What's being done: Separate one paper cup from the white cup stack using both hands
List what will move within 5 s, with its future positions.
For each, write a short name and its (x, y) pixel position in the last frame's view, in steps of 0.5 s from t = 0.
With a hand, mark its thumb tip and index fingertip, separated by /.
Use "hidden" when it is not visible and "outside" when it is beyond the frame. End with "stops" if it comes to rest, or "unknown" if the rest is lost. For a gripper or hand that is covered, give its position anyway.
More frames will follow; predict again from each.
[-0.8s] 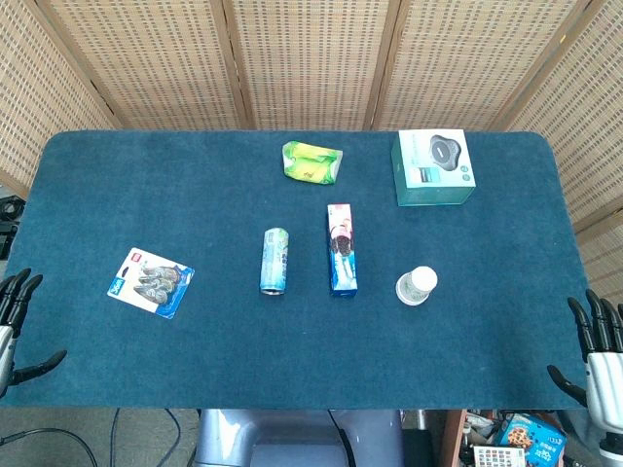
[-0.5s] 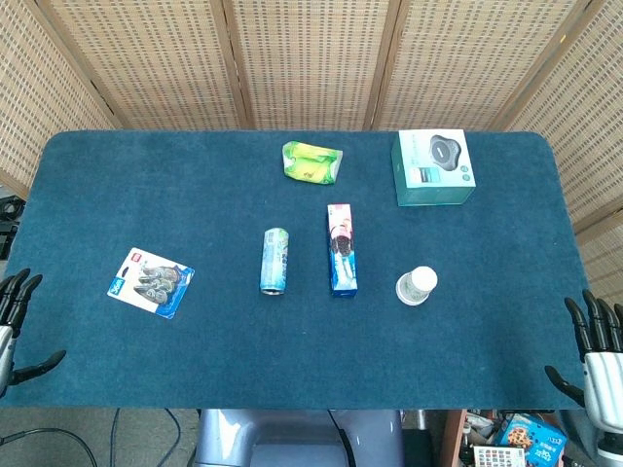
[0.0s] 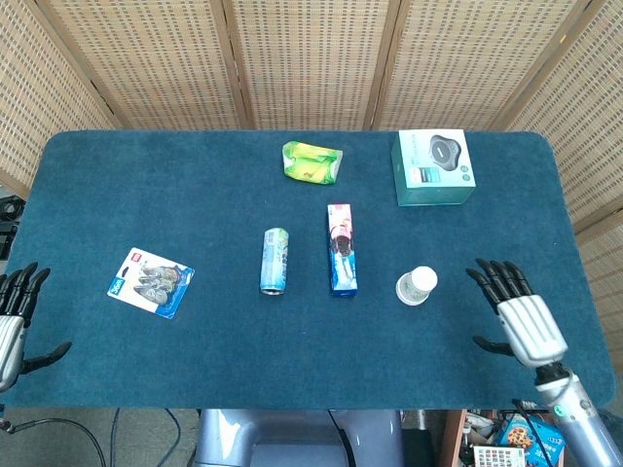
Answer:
white paper cup stack: (417, 285) (417, 285) (415, 285) (404, 280) (372, 270) (327, 263) (310, 254) (315, 247) (318, 247) (320, 246) (325, 244)
white paper cup: (415, 287) (415, 287) (413, 287) (402, 282) (369, 271) (324, 265) (306, 256) (310, 249) (313, 248) (317, 247) (318, 246)
left robot hand: (71, 343)/(50, 270) (70, 338)/(48, 265) (69, 333)/(47, 260) (75, 325)/(56, 252) (109, 297)/(103, 227) (176, 268)/(188, 206) (233, 259)/(251, 209) (267, 258)/(283, 219) (287, 254)/(304, 219) (292, 251)/(307, 222) (292, 250)/(301, 229)
right robot hand: (473, 339)/(466, 270) (447, 317)/(437, 263) (424, 299)/(414, 260) (412, 292)/(409, 259) (381, 281)/(384, 247) (337, 273)/(344, 241) (319, 263)/(331, 234) (323, 256)/(336, 227) (326, 256)/(339, 227) (329, 256)/(341, 227) (333, 256)/(346, 226)

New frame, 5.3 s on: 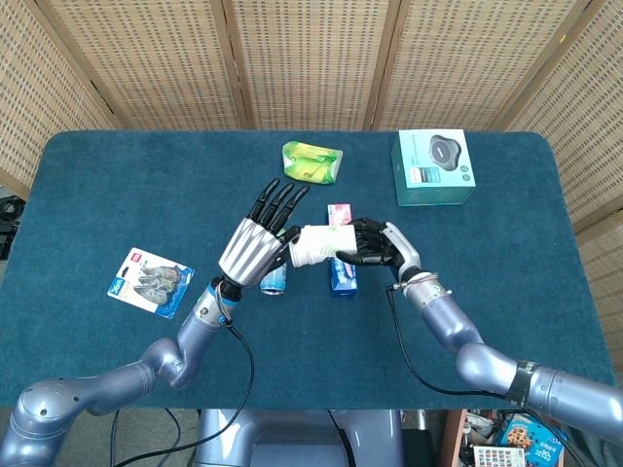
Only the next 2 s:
white paper cup stack: (329, 243) (362, 228) (397, 236) (422, 249) (411, 253)
white paper cup: (317, 245) (276, 232) (228, 239) (190, 265) (194, 262)
left robot hand: (291, 250)/(299, 229) (251, 237)/(255, 216) (205, 240)/(212, 214) (174, 259)/(186, 228) (182, 254)/(189, 224)
right robot hand: (337, 254)/(350, 224) (369, 239)/(384, 211) (402, 249)/(412, 218) (434, 264)/(435, 226) (450, 274)/(440, 212)

